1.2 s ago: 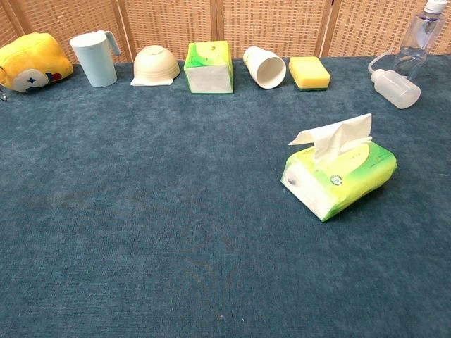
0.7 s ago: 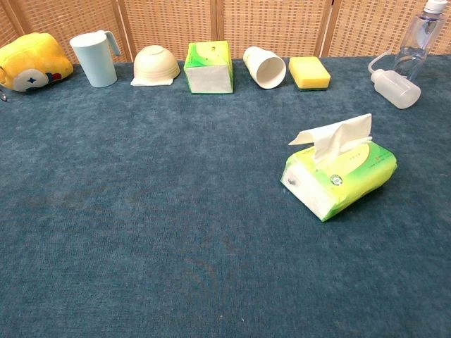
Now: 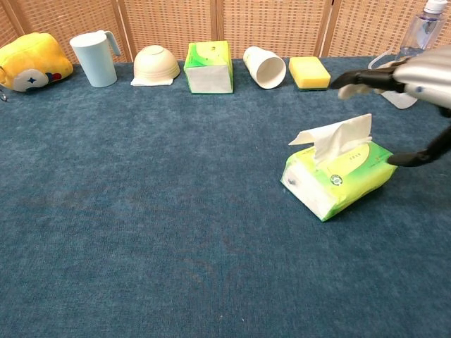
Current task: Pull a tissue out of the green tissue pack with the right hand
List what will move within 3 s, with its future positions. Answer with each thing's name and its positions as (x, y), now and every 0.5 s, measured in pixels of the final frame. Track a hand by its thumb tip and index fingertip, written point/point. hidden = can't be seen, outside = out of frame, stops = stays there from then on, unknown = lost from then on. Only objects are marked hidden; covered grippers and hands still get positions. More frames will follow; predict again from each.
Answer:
green tissue pack: (339, 177) (339, 177) (334, 176) (280, 182) stops
white tissue: (335, 138) (335, 138) (328, 134) (279, 55) (190, 81) (149, 192) (151, 193)
right robot hand: (389, 160)/(331, 85) (329, 151)/(310, 130) (304, 126)/(297, 119) outside (159, 32)/(145, 14) (122, 168)/(94, 146) (181, 160)/(103, 62)

